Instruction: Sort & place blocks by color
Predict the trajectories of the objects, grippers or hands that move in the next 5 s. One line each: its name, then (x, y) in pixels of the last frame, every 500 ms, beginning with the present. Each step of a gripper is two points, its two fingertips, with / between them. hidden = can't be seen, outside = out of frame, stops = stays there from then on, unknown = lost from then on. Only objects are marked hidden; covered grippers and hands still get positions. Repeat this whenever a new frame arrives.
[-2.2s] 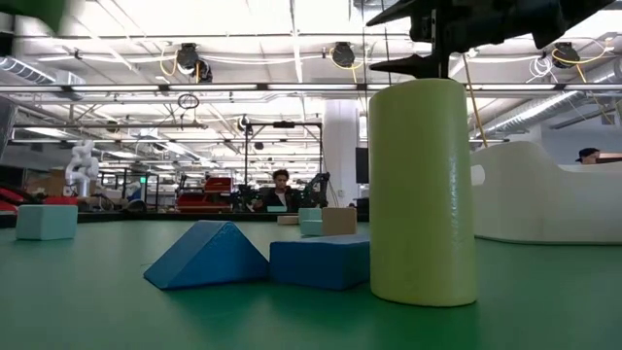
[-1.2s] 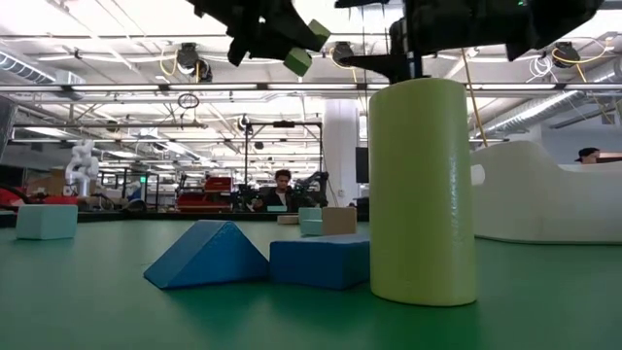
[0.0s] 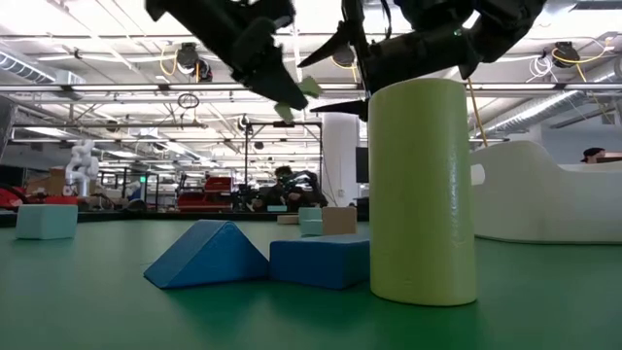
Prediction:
light green arch block: (298, 100) (315, 117) (316, 112) (319, 111) (328, 125) hidden hidden hidden hidden hidden hidden
robot's left gripper: (306, 108)/(308, 107) (320, 126)/(323, 127) (320, 120)/(323, 121) (326, 112)/(329, 112) (326, 104)/(332, 101) (268, 109)/(277, 104) (258, 116)/(270, 111) (271, 109)/(288, 100) (272, 101)/(292, 87) (242, 121)/(263, 107) (76, 135)/(101, 138)
robot's right gripper: (302, 69)/(313, 108) (307, 89)/(320, 121) (310, 94)/(322, 123) (312, 98)/(322, 122) (319, 115)/(326, 129) (342, 117)/(348, 129) (432, 129)/(441, 135) (432, 133)/(448, 141) (416, 118)/(430, 132) (409, 107)/(419, 122) (409, 108)/(418, 122)

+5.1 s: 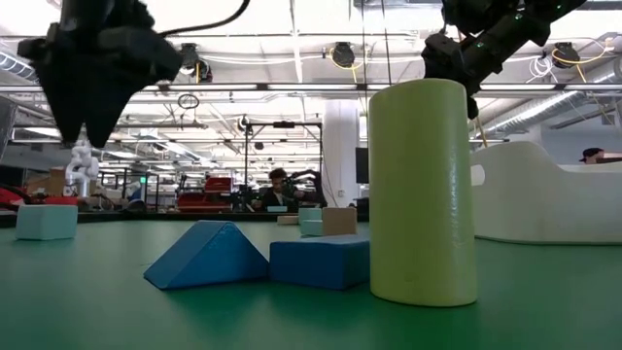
mint cube block: (47, 222) (59, 212) (72, 202) (103, 165) (205, 17) hidden hidden hidden hidden hidden hidden
robot's left gripper: (65, 144)/(92, 150) (31, 211)/(67, 220) (35, 238)/(51, 243) (117, 190)/(133, 188) (213, 40)/(218, 15) outside outside outside outside outside (153, 49)/(156, 9)
robot's right gripper: (409, 108)/(418, 122) (409, 107)/(419, 123) (408, 107)/(420, 123) (408, 107)/(420, 123) (408, 106)/(419, 123) (408, 107)/(420, 123) (391, 73)/(397, 95) (376, 40)/(377, 69) (354, 72)/(357, 97) (344, 88)/(345, 107) (362, 108)/(362, 118)

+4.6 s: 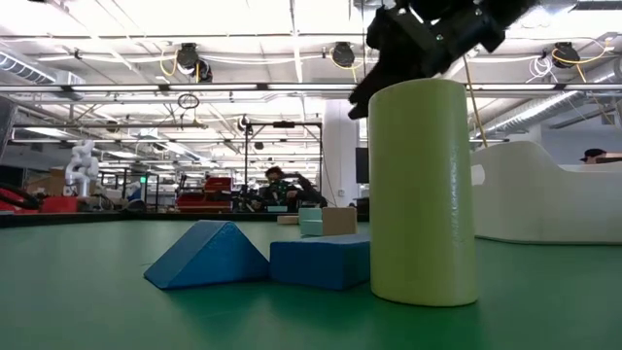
tan wooden block: (339, 222) (339, 222) (339, 222) (339, 222) (338, 222) (339, 222) (347, 221) (358, 221) (367, 221) stops
robot's left gripper: outside (167, 57)/(171, 21) (203, 79)/(210, 57) (200, 85)/(199, 68) (199, 91)/(193, 79) (195, 96)/(185, 86) (195, 96)/(184, 86) (219, 94)/(219, 83) (285, 116)/(299, 104) (300, 200)/(328, 196) (306, 231)/(333, 235)
robot's right gripper: (352, 99)/(352, 114) (361, 109)/(361, 119) (347, 115)/(341, 126) (350, 149)/(326, 151) (357, 181)/(325, 171) (347, 233)/(319, 216) (380, 235)/(350, 221) (355, 194)/(342, 184) (348, 83)/(351, 87) (392, 72)/(401, 79) (413, 109)/(418, 114)

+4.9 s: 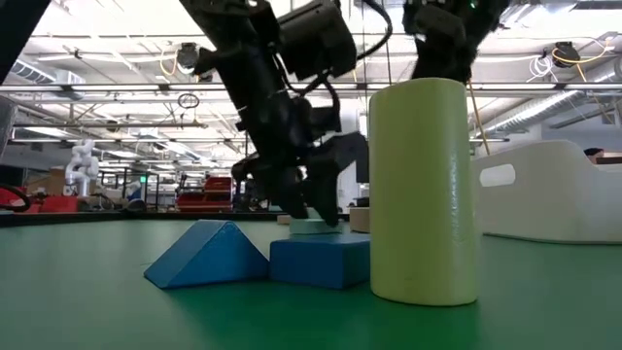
flat mint rectangular block: (316, 227) (317, 226) (317, 148) (315, 82) (308, 73) hidden hidden hidden hidden hidden hidden
robot's left gripper: (307, 223)/(334, 225) (309, 235)/(325, 236) (319, 129)/(332, 124) (316, 91)/(327, 86) (263, 45)/(265, 25) outside outside outside outside (19, 41)/outside (128, 69)/(129, 51)
robot's right gripper: (406, 99)/(413, 105) (424, 127)/(431, 132) (391, 109)/(403, 119) (360, 78)/(371, 95) (366, 89)/(378, 105) (373, 124)/(384, 142) (376, 126)/(386, 146) (374, 121)/(383, 142) (370, 110)/(378, 133) (377, 119)/(389, 135) (358, 149)/(373, 163)

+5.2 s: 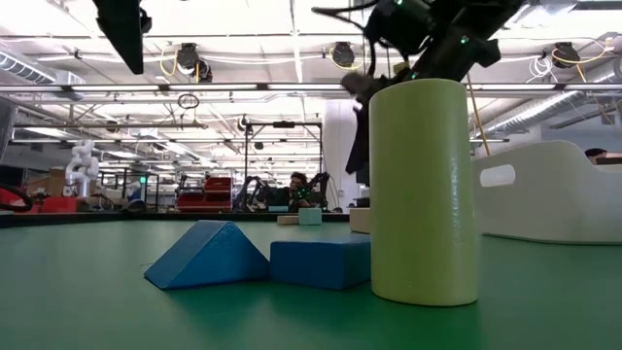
tan wooden block: (367, 221) (367, 221) (370, 220) (372, 219) (354, 158) (381, 63) (401, 6) (453, 2) (554, 91) (614, 144) hidden
robot's left gripper: (139, 75)/(136, 59) (150, 83)/(137, 72) (155, 90)/(141, 82) (158, 92)/(145, 85) (178, 88)/(173, 80) (255, 51)/(263, 31) (300, 38)/(315, 16) (331, 54)/(350, 32) (331, 55)/(350, 34) (319, 79)/(338, 64) (301, 147)/(321, 142)
robot's right gripper: (353, 171)/(369, 181) (358, 201)/(376, 206) (355, 221)/(377, 225) (360, 227)/(373, 229) (331, 164)/(342, 172) (354, 63)/(361, 74) outside/(377, 8) outside (574, 52)/(571, 72) (597, 148)/(600, 171) (555, 120)/(561, 156)

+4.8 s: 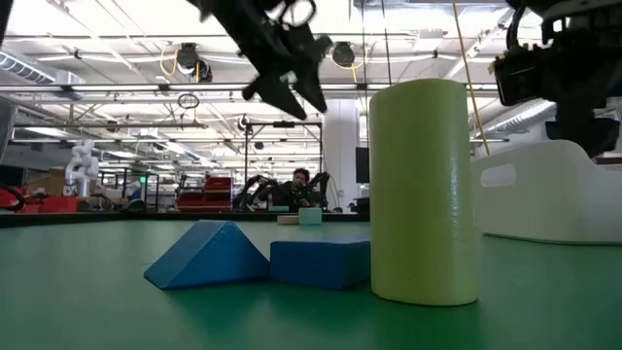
mint cube block: (310, 216) (310, 216) (309, 215) (307, 214) (315, 193) (331, 138) (348, 52) hidden hidden hidden hidden
robot's left gripper: (307, 119)/(326, 112) (297, 178)/(316, 176) (296, 205)/(315, 206) (296, 215)/(311, 220) (298, 213)/(305, 215) (329, 145)/(337, 144) (341, 60)/(349, 52) (272, 0)/outside outside outside outside
robot's right gripper: (568, 132)/(572, 164) (535, 116)/(544, 151) (508, 113)/(520, 147) (486, 109)/(500, 143) (473, 114)/(490, 146) (419, 72)/(432, 108) (400, 52)/(408, 86) (389, 61)/(397, 92) (357, 67)/(363, 94) (351, 81)/(357, 108) (347, 63)/(352, 93)

